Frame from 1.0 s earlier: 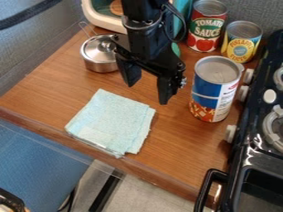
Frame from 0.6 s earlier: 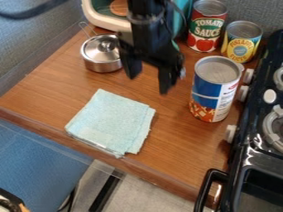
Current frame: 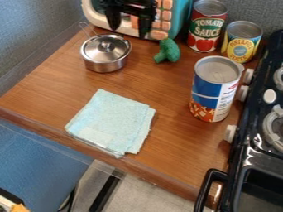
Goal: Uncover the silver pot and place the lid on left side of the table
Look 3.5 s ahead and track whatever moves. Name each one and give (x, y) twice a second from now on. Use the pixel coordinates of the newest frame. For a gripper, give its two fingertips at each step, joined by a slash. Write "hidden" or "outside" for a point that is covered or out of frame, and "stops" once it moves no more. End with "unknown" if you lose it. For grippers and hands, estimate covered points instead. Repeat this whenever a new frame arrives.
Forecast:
silver pot lid: (106, 48) (106, 48) (106, 48) (107, 48) (115, 39) (127, 30) (121, 72) (121, 96)
black robot gripper: (114, 31)/(142, 38) (98, 32)/(125, 38) (95, 45)/(122, 50) (100, 48)/(116, 51) (110, 40)/(118, 41) (122, 32)/(130, 33) (115, 76)/(125, 79) (115, 98)/(125, 101)

